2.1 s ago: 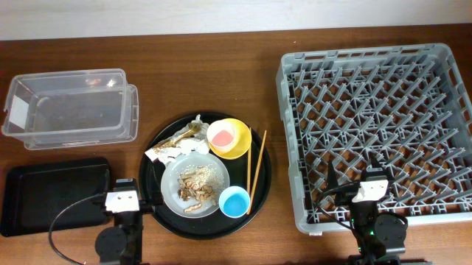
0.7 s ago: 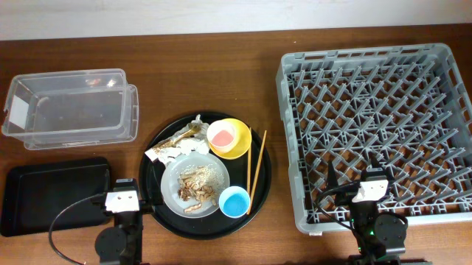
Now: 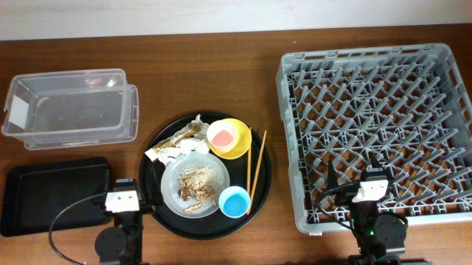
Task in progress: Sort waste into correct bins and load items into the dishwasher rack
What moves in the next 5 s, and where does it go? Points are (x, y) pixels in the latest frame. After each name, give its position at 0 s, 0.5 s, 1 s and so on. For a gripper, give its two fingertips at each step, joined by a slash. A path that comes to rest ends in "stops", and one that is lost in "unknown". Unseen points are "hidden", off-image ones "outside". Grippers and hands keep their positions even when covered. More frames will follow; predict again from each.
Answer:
gold wrapper: (173, 141) (173, 141) (173, 141) (173, 141) (173, 141) (172, 141) (171, 144) (168, 146) (167, 144) (164, 140) (155, 129)
crumpled white napkin: (189, 133) (189, 133) (189, 133) (189, 133) (189, 133) (189, 133) (189, 132) (189, 129) (187, 126) (183, 126) (174, 123)
robot's left gripper: (108, 171)/(150, 167) (176, 170)/(206, 198) (164, 156)/(197, 181) (149, 145)/(183, 147) (154, 119)/(187, 122) (166, 133)/(185, 137) (175, 141)/(178, 141) (175, 137)/(175, 137) (173, 131)/(174, 131) (171, 129)/(171, 129) (169, 123)/(169, 123)

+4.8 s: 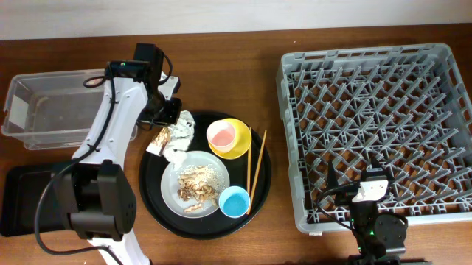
gold wrapper: (162, 136) (148, 120) (90, 95) (62, 100) (62, 107) (68, 113) (73, 118) stops
crumpled white napkin: (181, 129) (167, 116) (105, 82) (69, 90) (68, 97) (74, 101) (80, 104) stops
crumpled white napkin: (177, 149) (177, 146) (177, 146) (177, 146) (177, 146) (177, 146) (177, 146) (162, 125) (142, 99) (111, 96) (83, 117)
robot's left gripper: (170, 123)/(170, 123) (152, 102)/(152, 102) (82, 68)/(82, 68) (38, 87)/(38, 87) (55, 98)/(66, 79) (128, 97)/(140, 84) (168, 126)/(183, 122) (166, 150)/(181, 148) (170, 134)/(170, 134) (75, 85)/(75, 85) (58, 113)/(82, 81)

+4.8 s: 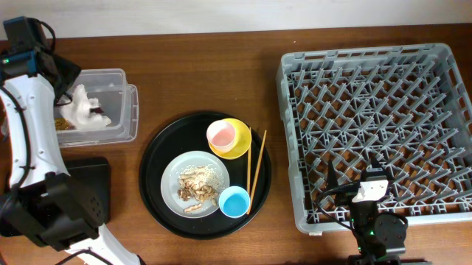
grey plate with food scraps: (195, 184) (195, 184) (195, 184) (195, 184) (195, 184) (195, 184) (195, 184) (189, 178) (173, 171) (165, 174) (165, 174)
round black tray: (205, 175) (205, 175) (205, 175) (205, 175) (205, 175) (205, 175) (205, 175) (205, 175) (200, 176) (193, 177) (193, 177)
yellow bowl: (230, 138) (230, 138) (230, 138) (230, 138) (230, 138) (230, 138) (230, 138) (231, 137) (225, 135) (216, 135) (216, 135)
pink cup: (221, 135) (221, 135) (221, 135) (221, 135) (221, 135) (221, 135) (221, 135) (222, 134) (217, 132) (207, 132) (207, 132)
blue cup: (235, 202) (235, 202) (235, 202) (235, 202) (235, 202) (235, 202) (235, 202) (234, 202) (230, 201) (225, 199) (225, 199)
wooden chopstick: (249, 169) (249, 169) (249, 169) (249, 169) (249, 169) (249, 169) (249, 169) (249, 169) (245, 168) (237, 166) (237, 166)
wooden chopstick: (257, 172) (257, 172) (257, 172) (257, 172) (257, 172) (257, 172) (257, 172) (257, 172) (252, 170) (244, 168) (244, 168)
robot's left gripper: (46, 110)/(67, 77) (78, 118)/(106, 88) (122, 156)/(160, 135) (161, 170)/(182, 161) (156, 179)/(177, 171) (157, 179)/(169, 175) (159, 179)/(167, 176) (160, 180)/(165, 178) (132, 188)/(137, 185) (124, 166)/(136, 159) (190, 168)/(203, 168)

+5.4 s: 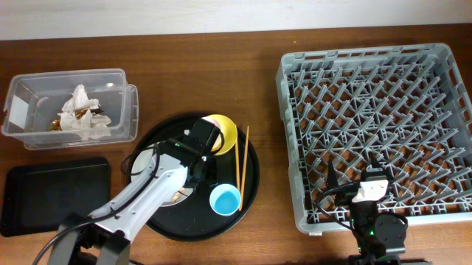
robot's left gripper: (198, 177)/(207, 177) (195, 180)/(202, 180) (198, 181)/(202, 181) (198, 167)/(202, 166) (126, 144)/(164, 128) (84, 164)/(118, 138) stops
robot's right gripper: (331, 161)/(371, 157) (331, 161)/(371, 157) (331, 161)/(371, 157) (331, 161)/(371, 157) (331, 161)/(371, 157) (320, 162)/(357, 150) (320, 186)/(333, 157) (298, 166)/(322, 148) (204, 204)/(233, 173) (192, 222)/(217, 198) (201, 209)/(221, 196)

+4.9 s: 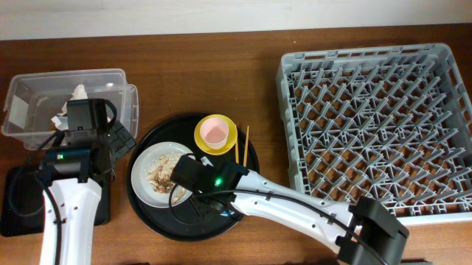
blue cup: (225, 199) hidden hidden hidden hidden hidden hidden (264, 153) (332, 109) (351, 108) (362, 107)
robot's right gripper: (202, 209)/(223, 195) (199, 214)/(212, 204) (202, 205)/(202, 204) (211, 177)/(220, 172) (194, 211)/(216, 194) (204, 210)/(215, 203) (203, 202)/(203, 202) (258, 136)/(258, 135) (357, 91)/(357, 91) (356, 94)/(356, 94) (377, 100)/(377, 100)

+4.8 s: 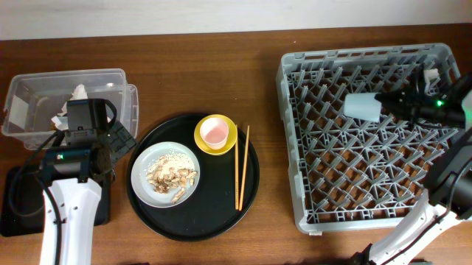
pink cup: (214, 132) (214, 132) (214, 132) (214, 132) (214, 132) (214, 132) (214, 132) hidden hidden hidden (338, 84)
blue cup: (363, 107) (361, 108) (350, 110) (356, 107) (370, 122) stops
robot's right gripper: (375, 97)/(375, 98) (376, 99)/(376, 99) (361, 101)/(361, 101) (371, 102)/(371, 102) (397, 110)/(399, 113) (352, 81)/(366, 86) (205, 131)/(223, 120) (196, 143)/(208, 135) (210, 141)/(210, 141) (276, 68)/(276, 68) (323, 68)/(323, 68)

